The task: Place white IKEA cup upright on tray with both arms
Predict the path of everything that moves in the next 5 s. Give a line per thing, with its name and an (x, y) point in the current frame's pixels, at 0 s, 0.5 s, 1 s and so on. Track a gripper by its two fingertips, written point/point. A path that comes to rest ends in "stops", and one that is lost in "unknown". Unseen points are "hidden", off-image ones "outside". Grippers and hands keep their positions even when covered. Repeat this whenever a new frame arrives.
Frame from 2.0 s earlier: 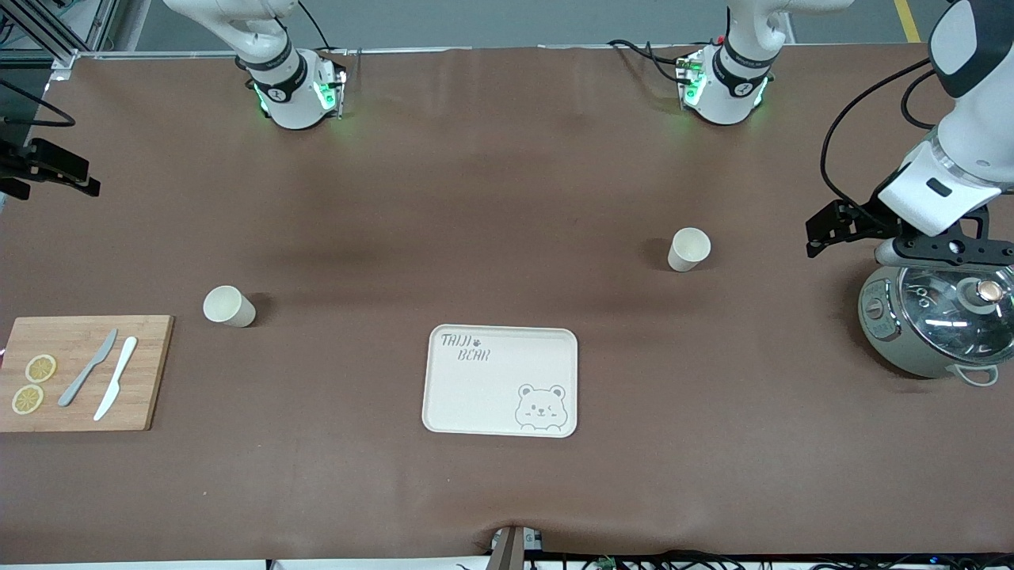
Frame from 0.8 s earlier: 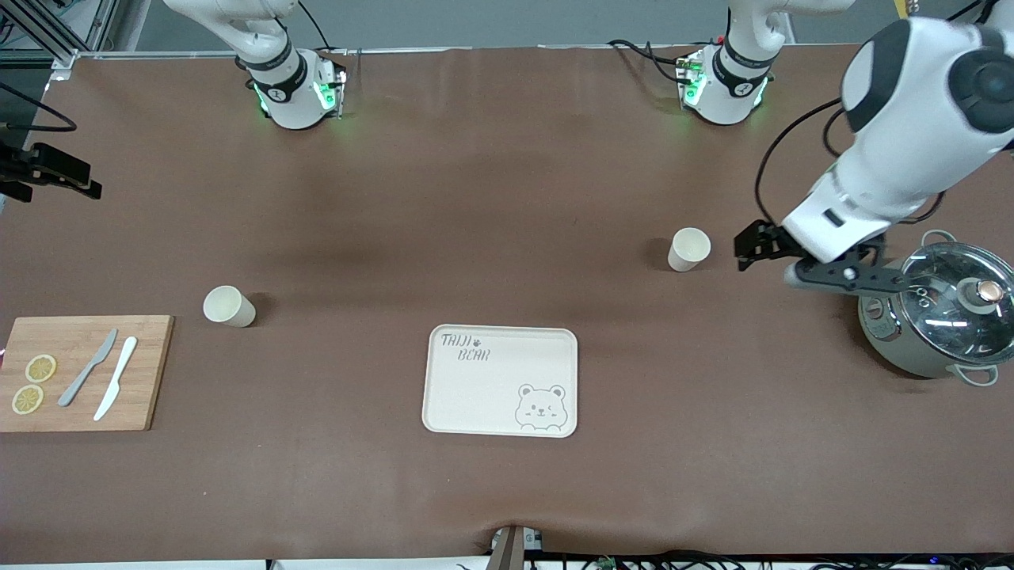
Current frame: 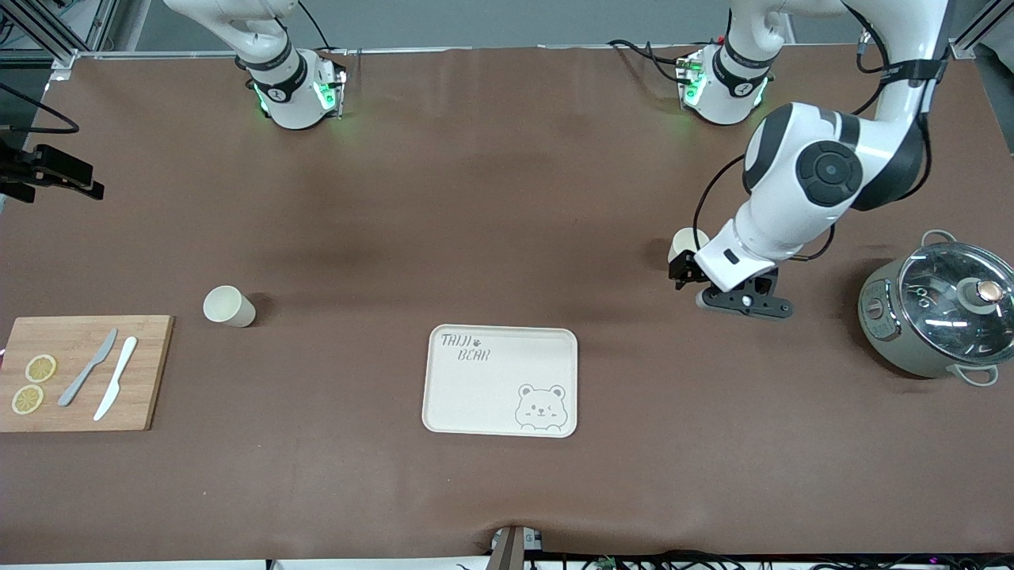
robot's left gripper: (679, 284)/(729, 293) (686, 258)/(731, 266) (694, 248)/(738, 256) (690, 245)/(733, 253) (685, 253)/(726, 260) (685, 252)/(725, 259) (685, 250)/(725, 257) (698, 255)/(725, 259) (709, 259)/(712, 260) (708, 260)/(712, 261) (703, 268)/(707, 269)
robot's right gripper: (37, 197)/(101, 194) (42, 201)/(105, 197) (55, 216)/(117, 212) (83, 235)/(140, 231) (83, 238)/(140, 234) (98, 243)/(153, 240) (122, 252)/(172, 250) (142, 268)/(189, 267) (156, 280)/(201, 280) (160, 286)/(203, 288) (173, 296)/(214, 298)

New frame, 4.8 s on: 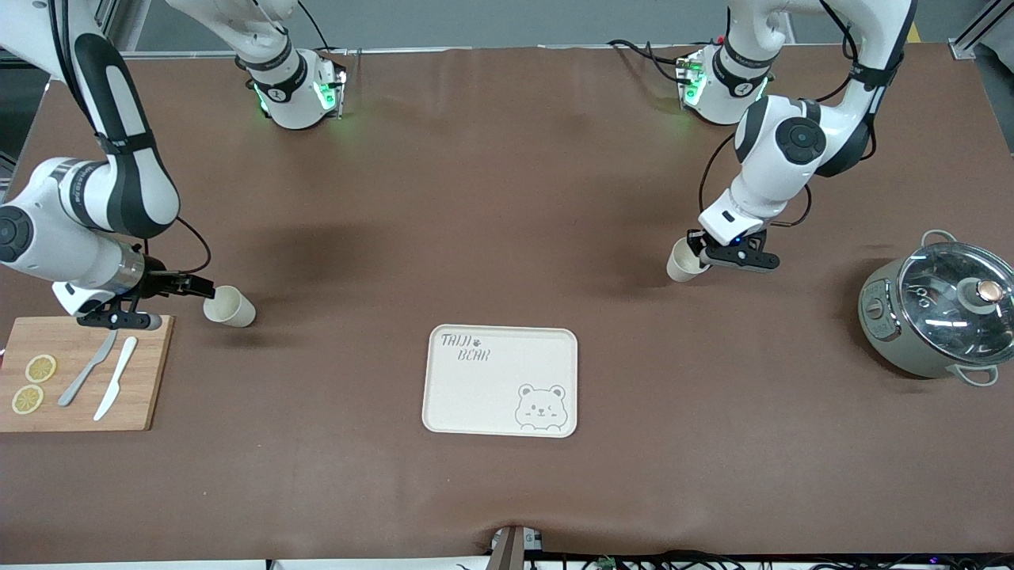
white cup: (688, 258) (674, 275) (658, 294) (635, 316) (601, 340) (568, 350) (544, 352) (539, 358) stops
white cup: (228, 306) (228, 306) (229, 305) (230, 304) (230, 303) (225, 298) (221, 292) (227, 291) stops
robot's left gripper: (702, 264)/(706, 264) (695, 276)/(699, 277) (674, 300)/(678, 301) (653, 322)/(657, 323) (616, 345)/(620, 345) (579, 357)/(584, 357) (558, 355)/(562, 355) (552, 363)/(556, 363) stops
robot's right gripper: (168, 293)/(210, 294) (178, 299)/(218, 301) (203, 302)/(219, 303) (213, 303)/(214, 303) (213, 302)/(214, 303) (209, 298)/(210, 298) (198, 290)/(200, 290) (206, 287)/(207, 287) (202, 281)/(203, 281) (199, 282)/(200, 282) (209, 282)/(210, 283)

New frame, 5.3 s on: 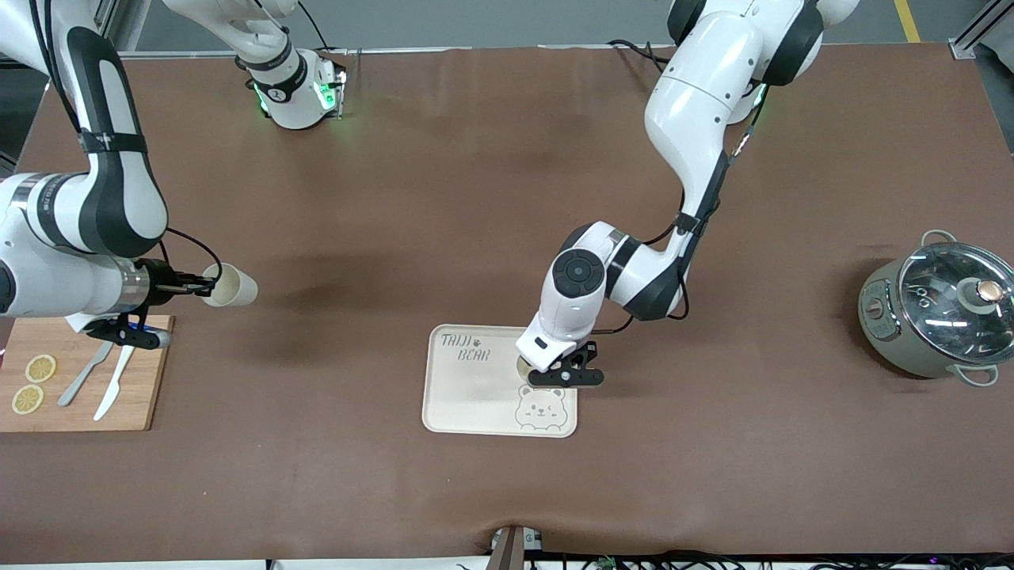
white cup: (230, 285) (246, 288) (269, 292) (293, 297) (331, 308) (360, 318) (384, 334) (405, 348) (421, 356) (433, 361) (440, 362)
robot's left gripper: (542, 366)/(563, 366) (533, 366)/(578, 366) (570, 356)/(619, 359) (660, 341)/(716, 349) (724, 337)/(783, 347) (780, 327)/(840, 335) (822, 290)/(885, 297) (848, 272)/(913, 278) (844, 255)/(907, 262) stops
robot's right gripper: (210, 282)/(212, 282) (227, 283)/(229, 283) (254, 287)/(256, 288) (278, 289)/(280, 290) (319, 296)/(320, 297) (346, 307)/(347, 308) (382, 320)/(383, 321) (396, 334)/(397, 335) (417, 343)/(418, 344) (425, 348)/(426, 349) (435, 351)/(436, 352)

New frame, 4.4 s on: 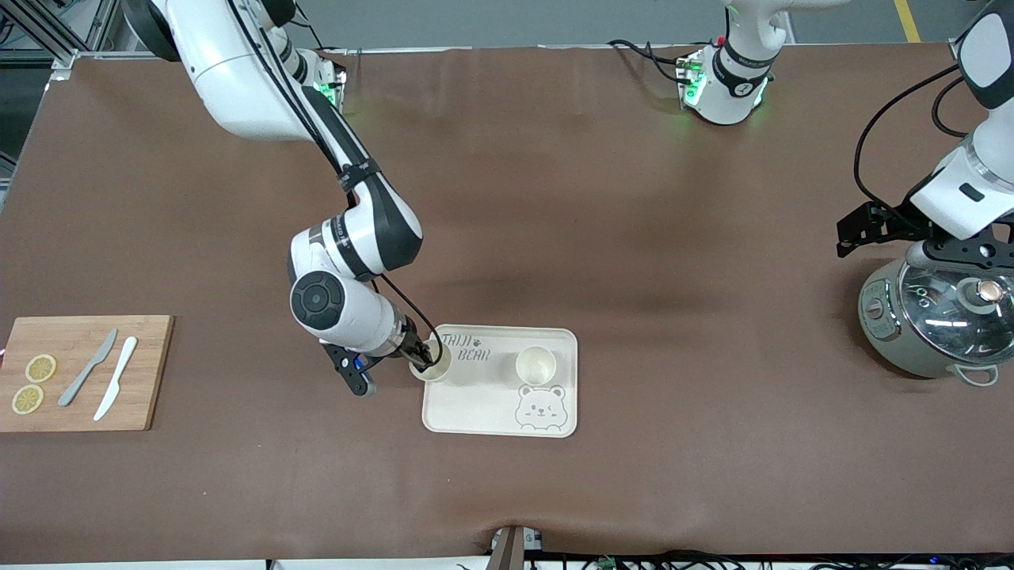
robot's left gripper: (841, 253)/(904, 260) (841, 253)/(903, 259) (835, 252)/(895, 258) (821, 252)/(881, 259) (817, 253)/(877, 259) (812, 255)/(872, 259) (812, 252)/(871, 256) (798, 244)/(860, 250) (792, 242)/(854, 249) stops
robot's right gripper: (424, 348)/(424, 349) (432, 349)/(433, 350) (439, 352)/(440, 353) (443, 349)/(444, 350) (433, 345)/(444, 358) (416, 328)/(445, 361) (392, 310)/(423, 346) (333, 281)/(364, 324) (274, 259)/(313, 297) (197, 237)/(253, 255) (144, 214)/(207, 219)

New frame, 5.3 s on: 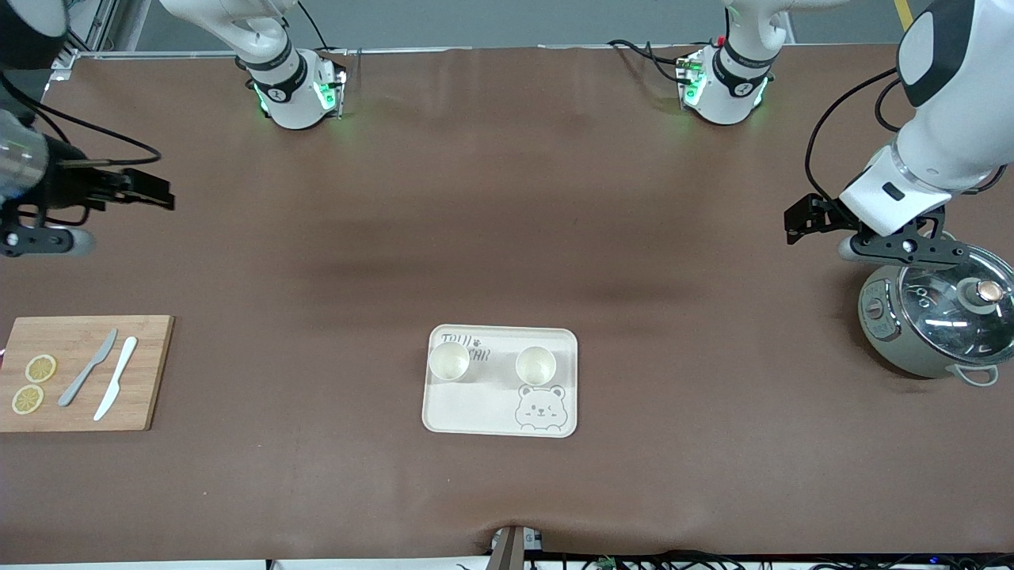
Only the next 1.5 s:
robot's right gripper: (109, 204)/(172, 203) (78, 203)/(142, 193) (61, 198)/(128, 186) (66, 194)/(132, 182)

